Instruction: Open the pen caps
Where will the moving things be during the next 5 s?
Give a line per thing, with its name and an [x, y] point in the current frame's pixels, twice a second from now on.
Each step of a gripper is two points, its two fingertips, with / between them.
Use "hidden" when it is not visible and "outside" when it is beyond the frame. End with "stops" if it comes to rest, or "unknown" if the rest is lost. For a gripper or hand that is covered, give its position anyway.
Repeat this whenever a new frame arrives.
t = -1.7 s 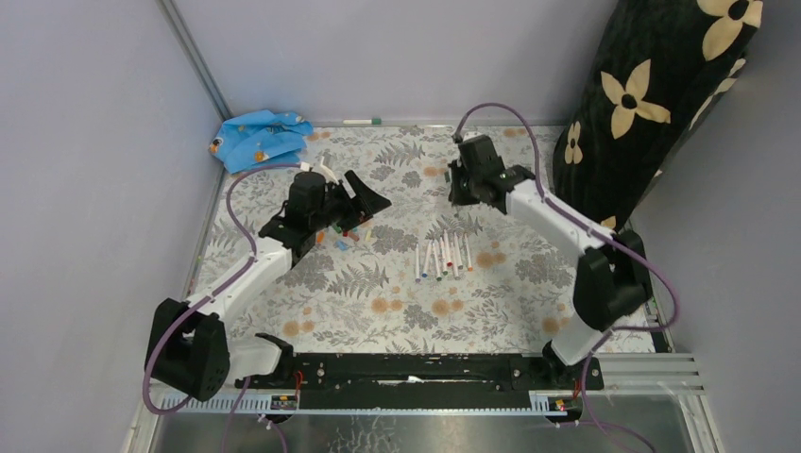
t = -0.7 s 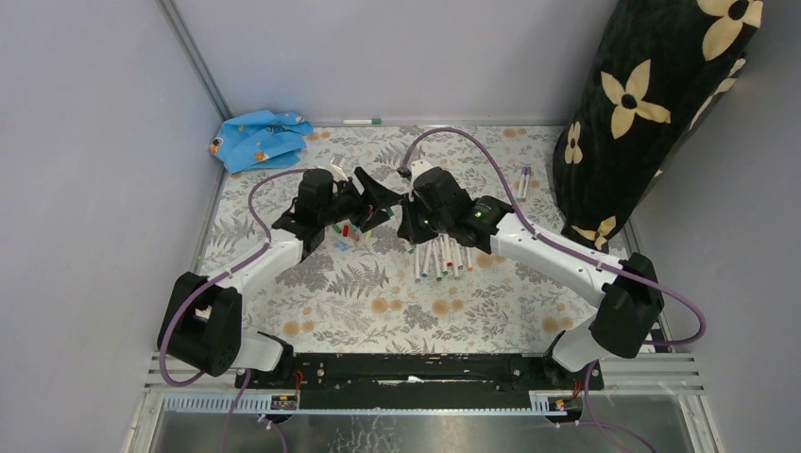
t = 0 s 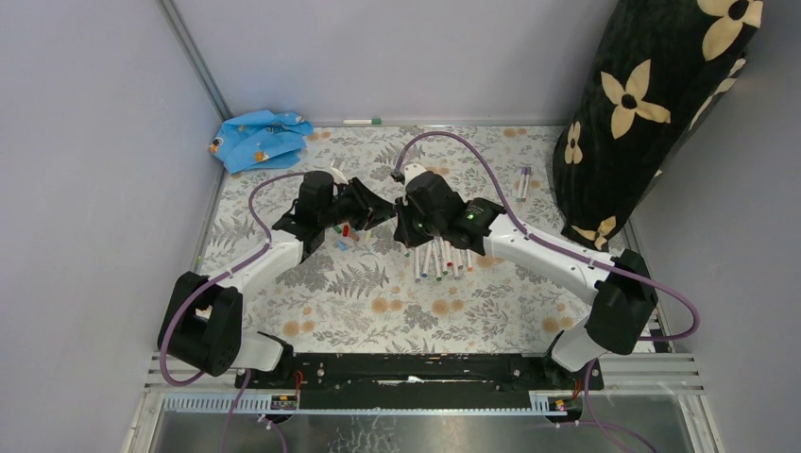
white pen with green tip: [400, 234] [399, 235] [398, 233] [398, 233] [416, 268] [424, 260] stops
green pen cap: [389, 215] hidden hidden hidden hidden hidden hidden [339, 247] stops
robot's left gripper: [396, 212]/[399, 208] [396, 213]/[397, 212] [396, 211]/[397, 210] [392, 206]/[392, 205] [366, 184]/[367, 183] [341, 242]/[342, 241] [335, 247]/[339, 244] [331, 241]/[341, 233] [329, 231]/[339, 223] [332, 220]/[347, 208] [351, 210]/[369, 198]
robot's right gripper: [398, 235]/[398, 235] [397, 236]/[399, 236] [388, 229]/[393, 227] [388, 228]/[388, 228] [406, 262]/[407, 262] [409, 254]/[410, 253] [418, 252]/[418, 251] [422, 252]/[422, 252] [418, 252]/[425, 251] [431, 224]/[442, 223] [492, 184]/[508, 186]

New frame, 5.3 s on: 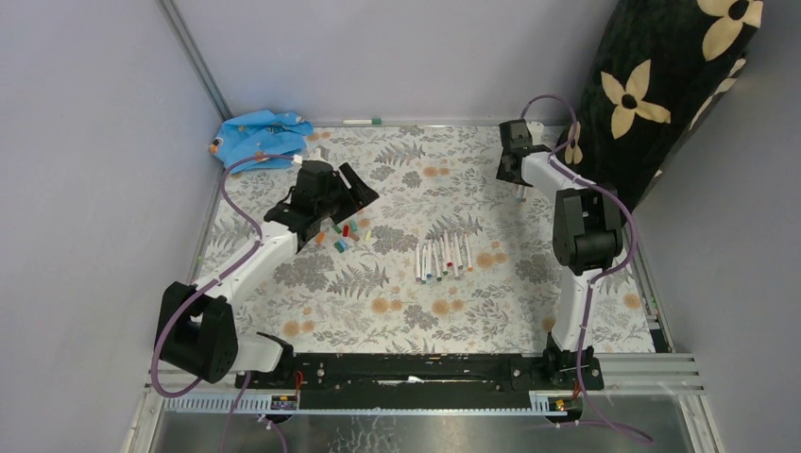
white pen with purple tip: [522, 184] [522, 184] [522, 184] [514, 186] [473, 200] [422, 219] [400, 235] [399, 235] [396, 236] stops
purple pen cap: hidden hidden hidden hidden hidden [411, 201] [389, 218] [386, 218] stops
robot's left gripper: [358, 206]/[376, 194] [362, 205]/[380, 194] [363, 205]/[382, 193] [363, 202]/[381, 191] [369, 200]/[387, 189] [382, 213]/[396, 200] [386, 214]/[400, 200] [382, 217]/[396, 202] [381, 218]/[395, 203] [386, 217]/[393, 210] [389, 214]/[389, 214]
robot's right gripper: [508, 178]/[524, 181] [508, 183]/[523, 186] [511, 184]/[524, 188] [514, 189]/[514, 189] [470, 197]/[470, 197] [418, 226]/[418, 226] [401, 238]/[401, 238] [400, 238]/[400, 238] [397, 236]/[397, 236] stops

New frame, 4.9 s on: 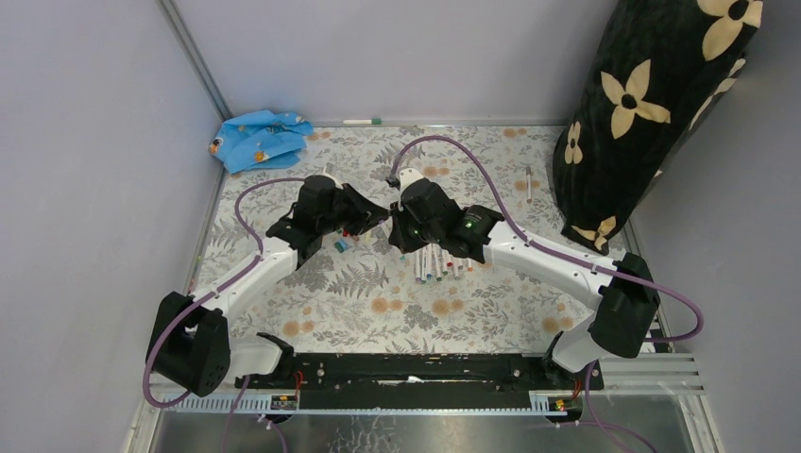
white pen with purple tip: [394, 240] [393, 240] [397, 245] [409, 263] [417, 264] stops
purple pen cap: [382, 222] hidden hidden [364, 188] [357, 223] [355, 242] stops
robot's left gripper: [389, 215]/[390, 213] [390, 214]/[391, 213] [389, 212]/[390, 211] [377, 194]/[378, 193] [357, 206]/[358, 205] [350, 244]/[351, 243] [343, 247]/[354, 239] [342, 239]/[354, 230] [343, 231]/[357, 220] [363, 210]/[378, 197] [371, 214]/[385, 201]
robot's right gripper: [393, 239]/[393, 239] [388, 241]/[394, 238] [387, 241]/[387, 241] [392, 251]/[394, 250] [405, 258]/[407, 258] [417, 254]/[419, 253] [426, 254]/[428, 254] [424, 257]/[433, 255] [435, 220]/[449, 219] [497, 181]/[520, 185] [517, 183]/[539, 188]

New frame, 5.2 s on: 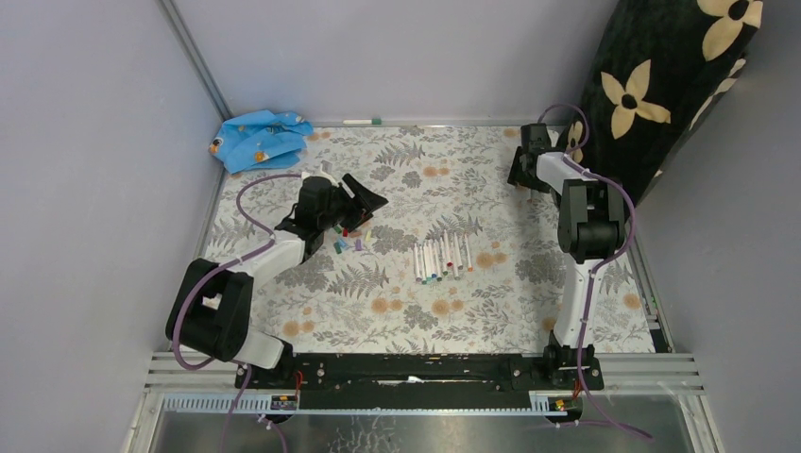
white pen with grey tip: [529, 185] [506, 194] [483, 203] [459, 213] [429, 231] [410, 244] [407, 246] [407, 246] [400, 245] [410, 257] [432, 269]
grey pen cap: hidden hidden hidden [452, 196] [421, 213] [400, 224] hidden hidden hidden [394, 204] hidden
robot's left gripper: [372, 212]/[386, 199] [375, 212]/[388, 198] [371, 211]/[384, 198] [378, 217]/[392, 203] [394, 225]/[407, 209] [399, 227]/[409, 214] [401, 225]/[406, 219] [402, 223]/[402, 223] [402, 221]/[402, 220] [398, 214]/[399, 213] [378, 183]/[378, 182]
robot's right gripper: [519, 185]/[540, 190] [526, 188]/[526, 188] [514, 203]/[514, 203] [452, 223]/[452, 223] [420, 247]/[420, 247] [407, 247]/[407, 247] [405, 249]/[405, 249] [404, 249]/[404, 249] [392, 246]/[401, 243] [397, 244]/[398, 243] [427, 272]/[429, 272]

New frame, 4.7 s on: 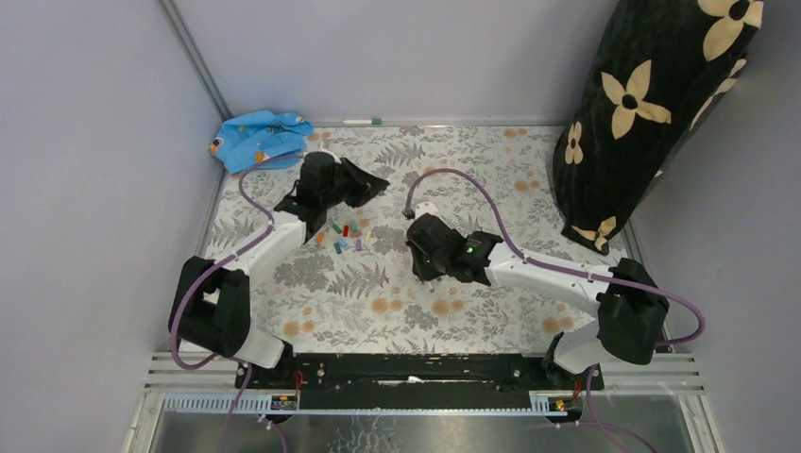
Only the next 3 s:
white pen with grey tip: [424, 274] [437, 265] [448, 258] stops
grey pen cap: [386, 189] hidden hidden [354, 243] stops
robot's left gripper: [387, 184]/[387, 183] [364, 218]/[365, 218] [349, 240]/[353, 237] [344, 244]/[358, 233] [342, 239]/[359, 226] [326, 216]/[351, 199] [306, 217]/[332, 201]
robot's right gripper: [416, 268]/[418, 267] [436, 261]/[438, 261] [450, 253]/[451, 252] [444, 254]/[451, 253] [438, 250]/[456, 245] [454, 212]/[492, 210] [473, 219]/[511, 220]

